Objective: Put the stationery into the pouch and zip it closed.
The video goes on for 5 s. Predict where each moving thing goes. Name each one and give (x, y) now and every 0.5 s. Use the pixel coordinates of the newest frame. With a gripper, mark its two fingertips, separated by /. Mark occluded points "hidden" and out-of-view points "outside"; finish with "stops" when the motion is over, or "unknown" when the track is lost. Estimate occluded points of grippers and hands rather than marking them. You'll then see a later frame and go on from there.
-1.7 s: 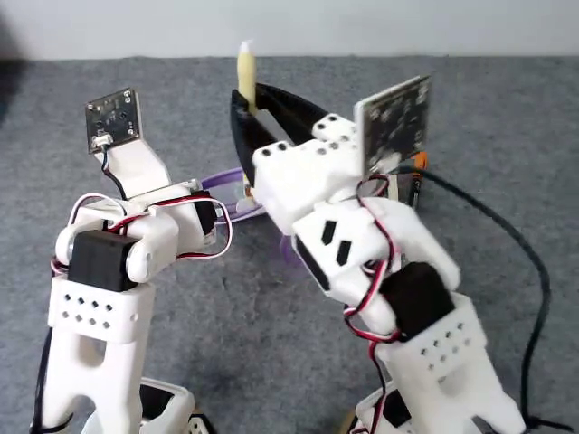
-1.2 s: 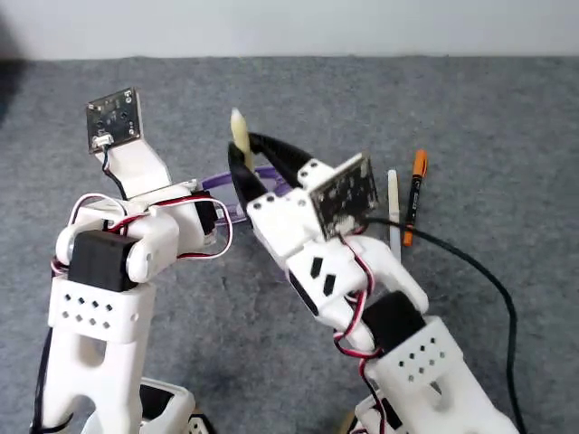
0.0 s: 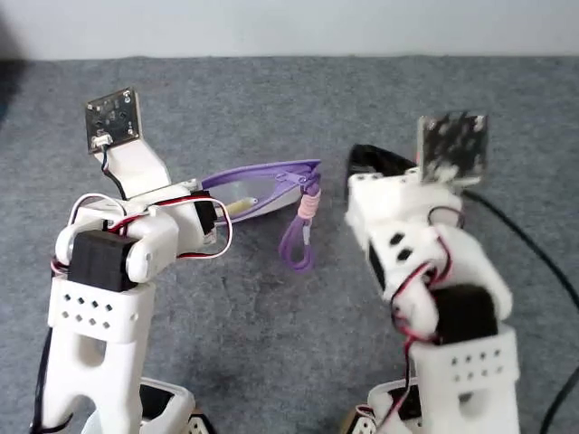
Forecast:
yellow pen: (230, 211) (239, 203) (240, 197) (240, 198) (240, 198) (240, 198) (240, 198) (240, 198) (240, 198) (240, 198) hidden
orange and black marker: hidden (414, 197) (414, 197) (414, 197) (419, 190) (426, 179) (416, 189) (359, 163) (290, 127) (236, 107) (241, 153)
right gripper: (351, 150)/(358, 146) (413, 161)/(436, 159) (409, 171)/(435, 170) (409, 175)/(430, 175) (415, 164)/(430, 164) (424, 144)/(436, 145) (412, 138)/(425, 138) (347, 111)/(364, 107) (269, 77)/(291, 69) (208, 65)/(233, 52) (214, 137)/(233, 119)

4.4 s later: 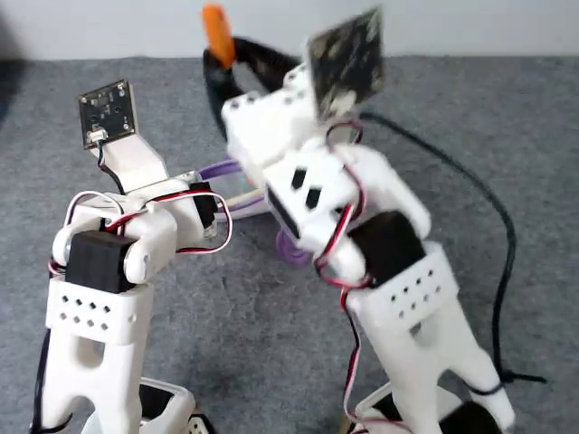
orange and black marker: (235, 98) (240, 144) (250, 178) (247, 194) (246, 197) hidden hidden hidden hidden hidden hidden
right gripper: (206, 51)/(233, 38) (213, 123)/(233, 106) (223, 161)/(250, 130) (253, 133)/(266, 122) (260, 168)/(268, 164) (271, 165)/(278, 161) (303, 168)/(313, 166) (340, 177)/(354, 176) (377, 186)/(395, 186) (385, 188)/(398, 188) (382, 165)/(395, 165)

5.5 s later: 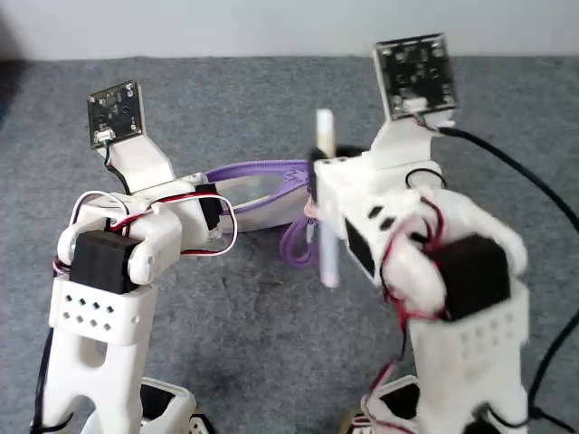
white pen: (327, 198) (265, 123) (248, 106) (254, 140) hidden hidden hidden (253, 195) stops
right gripper: (313, 151)/(335, 147) (250, 76)/(274, 71) (228, 67)/(251, 60) (236, 132)/(260, 119) (255, 171)/(284, 150) (289, 192)/(311, 178) (324, 213)/(338, 206) (342, 232)/(352, 229) (316, 235)/(332, 229) (298, 222)/(327, 209) (292, 216)/(326, 200)

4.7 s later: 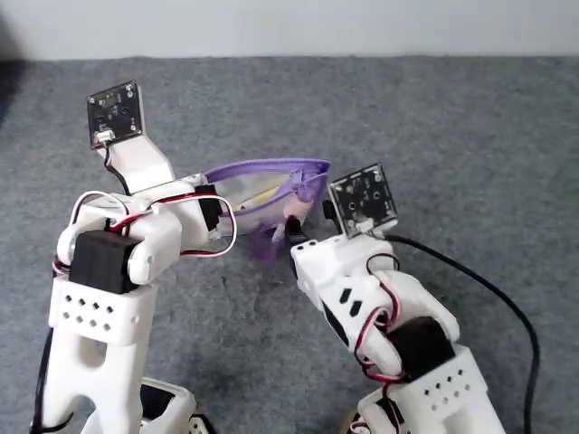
purple-trimmed mesh pouch: (261, 197) (261, 197) (261, 197) (261, 197) (266, 203) (272, 213) (271, 216) (264, 215) (274, 213) (289, 220) (306, 229)
yellow pen: (253, 201) (253, 201) (253, 201) (253, 201) (255, 204) (258, 209) (258, 212) (255, 214) (249, 216) hidden hidden
orange and black marker: hidden hidden hidden hidden hidden hidden hidden (242, 241) (271, 245) hidden hidden
white pen: (253, 195) (253, 195) (253, 195) (253, 195) hidden hidden hidden (263, 230) (257, 216) hidden hidden
left gripper: (203, 193)/(207, 196) (203, 193)/(207, 196) (203, 193)/(207, 196) (203, 193)/(207, 196) (202, 199)/(228, 201) (201, 209)/(261, 209) (162, 215)/(244, 197) (98, 217)/(192, 170) (205, 246)/(277, 239) (231, 248)/(296, 248) (237, 242)/(296, 241)
right gripper: (291, 216)/(326, 201) (292, 215)/(327, 199) (291, 207)/(317, 195) (290, 205)/(312, 196) (298, 207)/(322, 197) (311, 210)/(334, 202) (321, 203)/(344, 194) (329, 188)/(351, 179) (326, 167)/(347, 149) (309, 170)/(332, 150) (289, 180)/(313, 161)

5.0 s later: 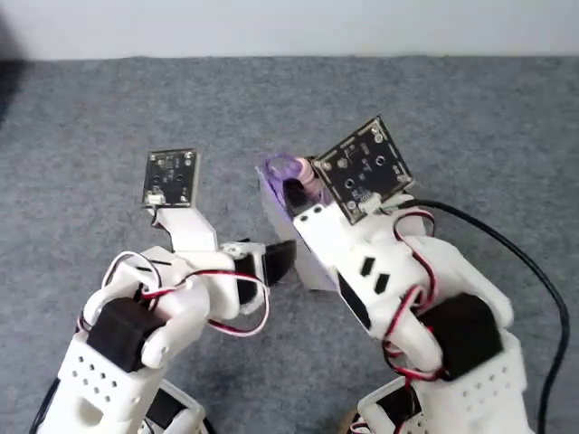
purple-trimmed mesh pouch: (306, 229) (333, 285) (318, 267) (299, 241) (295, 250) (297, 263) (283, 265) (271, 252) (267, 235) (274, 222) (292, 220)
orange and black marker: hidden (345, 325) (336, 315) hidden hidden (305, 303) (271, 295) (252, 280) (258, 264) hidden hidden
left gripper: (237, 242)/(296, 241) (249, 271)/(309, 280) (252, 285)/(313, 299) (280, 270)/(340, 282) (257, 266)/(310, 277) (220, 273)/(278, 291) (163, 229)/(237, 239) (157, 223)/(241, 236) (193, 260)/(279, 294) (200, 224)/(278, 238) (215, 206)/(285, 219)
right gripper: (289, 180)/(313, 161) (324, 247)/(348, 227) (314, 220)/(340, 203) (293, 201)/(315, 185) (304, 233)/(326, 216) (304, 251)/(325, 233) (293, 260)/(312, 242) (288, 242)/(307, 225) (288, 204)/(308, 189) (312, 219)/(332, 201) (328, 215)/(348, 197)

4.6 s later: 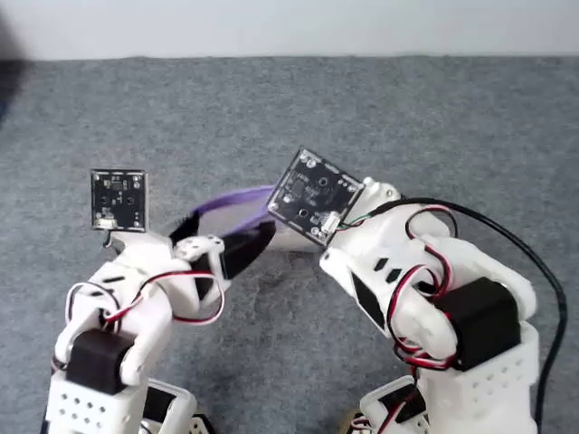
purple-trimmed mesh pouch: (276, 219) (296, 221) (317, 223) (336, 225) (354, 230) (362, 232) (369, 235) (367, 234) (359, 230) stops
yellow pen: hidden hidden hidden (336, 238) (352, 247) hidden hidden hidden hidden hidden hidden
orange and black marker: hidden hidden hidden (325, 253) (332, 249) (344, 236) (357, 221) (359, 209) (351, 208) stops
white pen: hidden hidden hidden (334, 256) (342, 257) (350, 256) (358, 255) (364, 253) hidden hidden hidden
left gripper: (198, 212)/(275, 222) (219, 205)/(287, 219) (240, 197)/(299, 215) (259, 189)/(309, 209) (270, 181)/(312, 195) (294, 202)/(333, 218) (321, 230)/(358, 252) (344, 255)/(378, 281) (351, 266)/(383, 294) (356, 270)/(387, 300) (348, 258)/(380, 284)
right gripper: (318, 222)/(338, 204) (331, 213)/(351, 196) (343, 204)/(363, 187) (358, 200)/(378, 183) (384, 216)/(405, 201) (394, 224)/(417, 214) (401, 230)/(427, 226) (394, 231)/(422, 231) (379, 227)/(405, 227) (378, 227)/(404, 227) (377, 222)/(404, 223)

